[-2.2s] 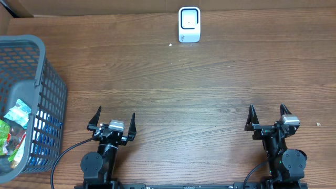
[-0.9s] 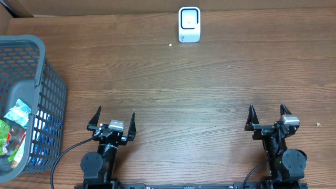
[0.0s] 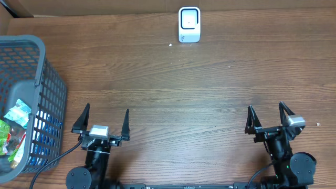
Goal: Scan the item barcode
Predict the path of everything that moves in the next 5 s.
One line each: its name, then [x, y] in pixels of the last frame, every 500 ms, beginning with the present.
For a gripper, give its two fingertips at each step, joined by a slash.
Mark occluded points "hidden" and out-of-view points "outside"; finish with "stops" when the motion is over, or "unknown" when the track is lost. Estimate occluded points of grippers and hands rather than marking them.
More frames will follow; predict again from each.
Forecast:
teal snack packet: [18, 113] [18, 113] [18, 113] hidden hidden [18, 113] [18, 113] hidden hidden hidden [24, 104]
left gripper: [88, 103]/[128, 109] [96, 72]/[133, 80] [119, 55]/[148, 68] [94, 46]/[107, 67] outside outside [10, 92]/[16, 99] [12, 103]/[22, 107] [14, 108]/[26, 112] [15, 109]/[26, 113] [16, 89]/[27, 97]
right gripper: [250, 106]/[281, 101] [258, 104]/[266, 81] [258, 96]/[255, 69] [256, 92]/[250, 66] [255, 93]/[249, 68] [255, 94]/[249, 69] [251, 91]/[245, 69] stops

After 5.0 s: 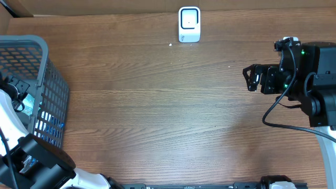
teal snack packet: [24, 104] [25, 104] hidden hidden [46, 68] [126, 40] [154, 64] [181, 88] [198, 103] stops
left gripper: [16, 89]/[27, 97] [21, 93]/[31, 99] [20, 99]/[29, 104] [19, 90]/[25, 94] [47, 65]/[50, 72] [127, 40]/[129, 51] [134, 37]/[135, 49] [140, 34]/[142, 47] [89, 40]/[93, 53] [26, 81]/[25, 96] [26, 117]/[22, 133]

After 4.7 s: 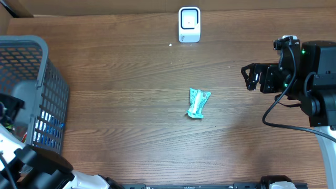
blue cookie packet: [46, 135] [46, 135] [46, 135] [20, 114] [40, 69] [97, 84] [154, 98] [165, 101] stops
left gripper: [21, 104]/[15, 121] [29, 126]/[27, 141] [32, 130]/[29, 139] [22, 101]/[20, 109] [42, 55]/[43, 64] [103, 58]/[107, 69] [163, 62]/[171, 73] [122, 72]/[125, 85] [55, 83]/[50, 99] [17, 95]/[8, 112] [23, 105]/[15, 124]

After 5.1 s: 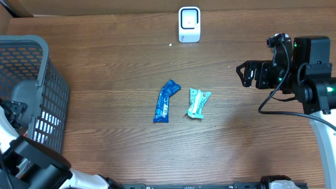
green snack bag: [10, 138] [12, 127] [14, 117] [24, 77] [76, 48] [138, 88] [142, 98] stops
left gripper: [24, 108]/[17, 126] [22, 105]/[16, 120] [19, 102]/[16, 114] [30, 74]/[30, 84] [84, 53]/[89, 59] [136, 80]/[149, 80] [103, 89]/[119, 93] [34, 110]/[35, 125] [21, 118]/[15, 138] [29, 131]/[24, 150] [32, 134]/[27, 151]

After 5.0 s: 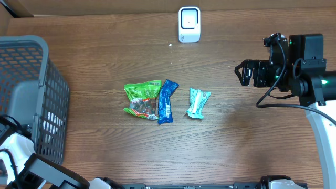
gray plastic basket: [30, 106] [32, 106] [34, 105] [39, 104] stops
white tube with gold cap: [40, 134] [41, 131] [44, 122] [40, 100] [36, 85] [67, 42] [146, 62] [219, 84] [223, 98] [221, 96] [221, 96]
left gripper: [32, 134]/[27, 151] [34, 131]/[31, 145] [36, 118]/[35, 132] [40, 96]/[35, 108] [38, 79]/[32, 91] [65, 30]/[63, 43] [153, 41]/[152, 57] [228, 66]/[224, 79] [228, 73]/[227, 86] [187, 54]/[188, 68] [136, 50]/[135, 66]
right gripper: [242, 85]/[235, 69] [242, 84]/[234, 68] [242, 83]/[234, 67] [242, 82]/[234, 66] [242, 82]/[234, 66] [242, 81]/[234, 65] [242, 80]/[235, 64] [279, 66]/[276, 48] [279, 67]/[275, 50] stops

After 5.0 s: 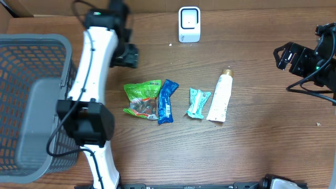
white tube with gold cap: [221, 96] [221, 96] [221, 96] [221, 96] [221, 96] [221, 96] [221, 96] [220, 97] [221, 93] [234, 81] hidden
left gripper: [136, 50]/[135, 66] [119, 53]/[119, 69] [102, 56]/[102, 72] [119, 47]/[121, 63] [158, 38]/[159, 56] [167, 38]/[167, 57] [168, 37]/[167, 57] [167, 37]/[167, 57] [160, 36]/[160, 55] [135, 31]/[137, 49] [134, 31]/[136, 49]
right gripper: [278, 68]/[274, 51] [277, 67]/[272, 51] [275, 67]/[270, 51] [273, 67]/[266, 51] [257, 74]/[247, 65] [228, 91]/[221, 87] [226, 99]/[218, 93] [225, 101]/[217, 94] [227, 97]/[221, 91] [229, 75]/[226, 68] [206, 33]/[201, 25]

